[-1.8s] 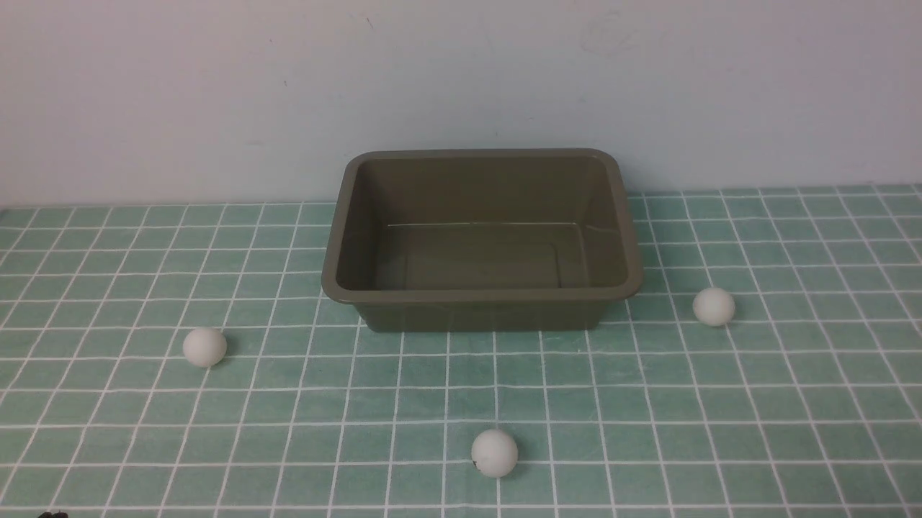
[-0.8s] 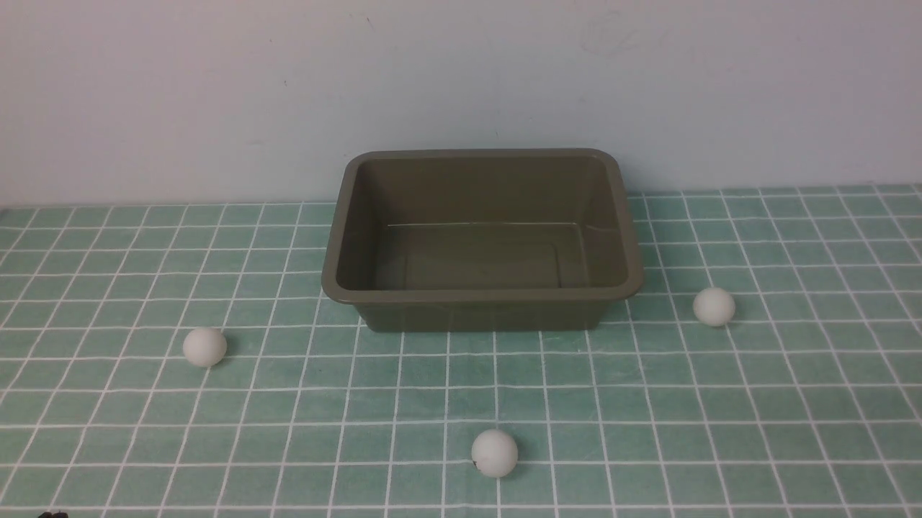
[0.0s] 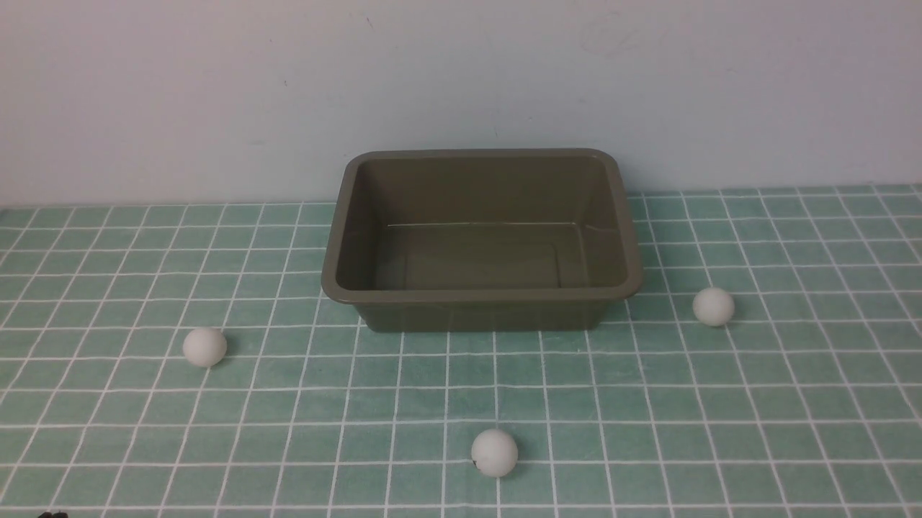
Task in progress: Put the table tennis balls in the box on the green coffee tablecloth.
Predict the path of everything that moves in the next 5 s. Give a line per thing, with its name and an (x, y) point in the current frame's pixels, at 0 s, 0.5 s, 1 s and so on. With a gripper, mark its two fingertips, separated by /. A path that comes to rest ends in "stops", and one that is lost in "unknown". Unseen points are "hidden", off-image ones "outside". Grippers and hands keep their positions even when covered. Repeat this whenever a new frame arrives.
white table tennis ball: (715, 307) (715, 307) (715, 307) (715, 307) (715, 307) (715, 307) (715, 307) (715, 307) (722, 307) (703, 197) (587, 242)
robot's right gripper: outside (872, 213)/(872, 213) (801, 194)/(801, 194) outside (900, 252)/(901, 251) (735, 240)/(746, 236) (696, 290)/(746, 279) (690, 296)/(739, 285) (703, 312)/(736, 305) (682, 211)/(715, 206) (524, 231)/(552, 219)

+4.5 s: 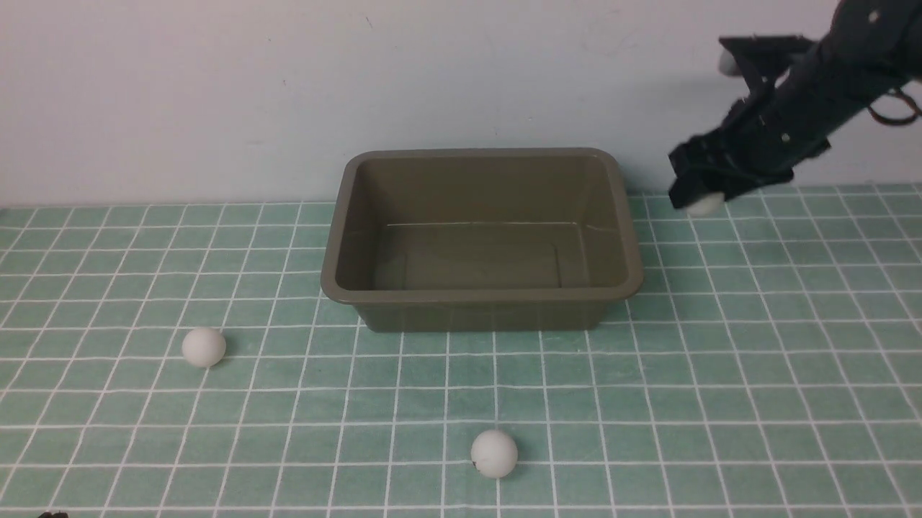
white table tennis ball: (703, 197) (587, 242) (540, 254) (539, 243) hidden hidden hidden hidden hidden (478, 276) (481, 279)
robot's right gripper: (682, 211)/(715, 206) (524, 231)/(552, 219) (512, 221)/(553, 206) (487, 250)/(534, 233) (468, 412)/(513, 381) (475, 427)/(515, 399) (478, 442)/(518, 414) (479, 468)/(509, 446) (424, 313)/(455, 288) (511, 218)/(542, 201) (521, 237)/(556, 219)

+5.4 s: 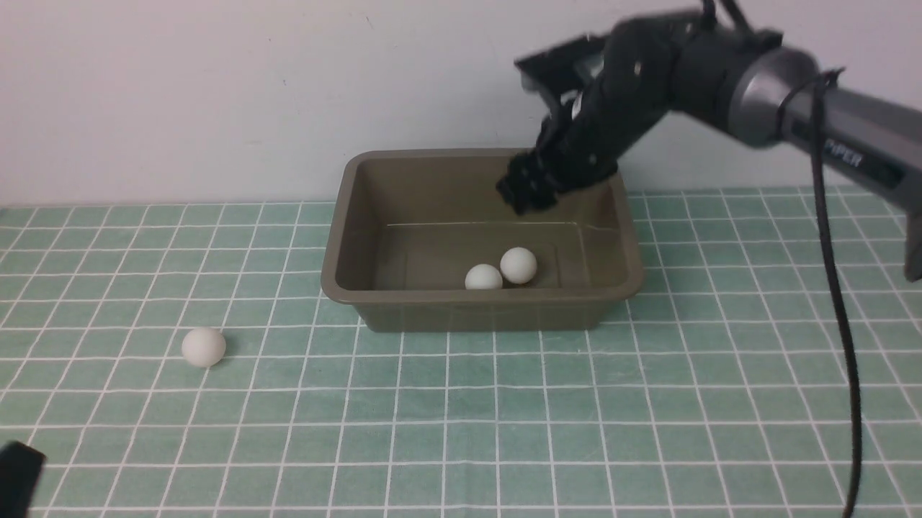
white table tennis ball: (205, 347) (205, 347) (205, 347) (205, 347) (205, 347) (205, 347) (205, 347) (205, 347) (198, 343) (192, 286) (314, 207)
robot's left gripper: outside outside outside (105, 251)/(106, 251) (186, 283)/(209, 286) (184, 260)/(212, 263) (171, 319)/(210, 323) (165, 303)/(226, 309) (180, 346)/(235, 351) (169, 314)/(204, 319) (303, 145)/(338, 146)
robot's right gripper: (518, 196)/(552, 179) outside (864, 67)/(864, 67) (898, 405)/(898, 405) outside outside outside outside outside stops

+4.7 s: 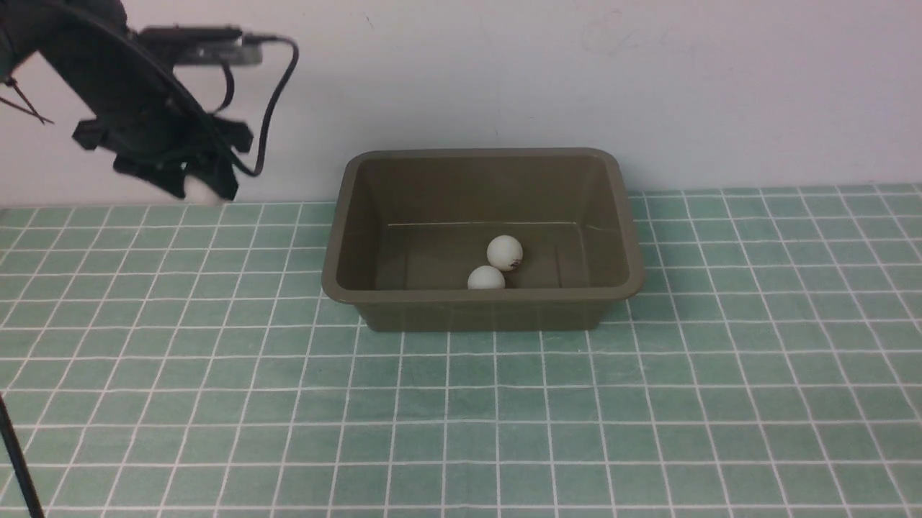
white table tennis ball: (205, 187) (386, 220) (406, 270) (395, 264) (390, 264) (391, 272) stops
robot's left gripper: (187, 207)/(223, 210) (376, 216)/(407, 226) (381, 219)/(426, 245) (374, 46)/(375, 46) outside outside outside outside outside outside outside

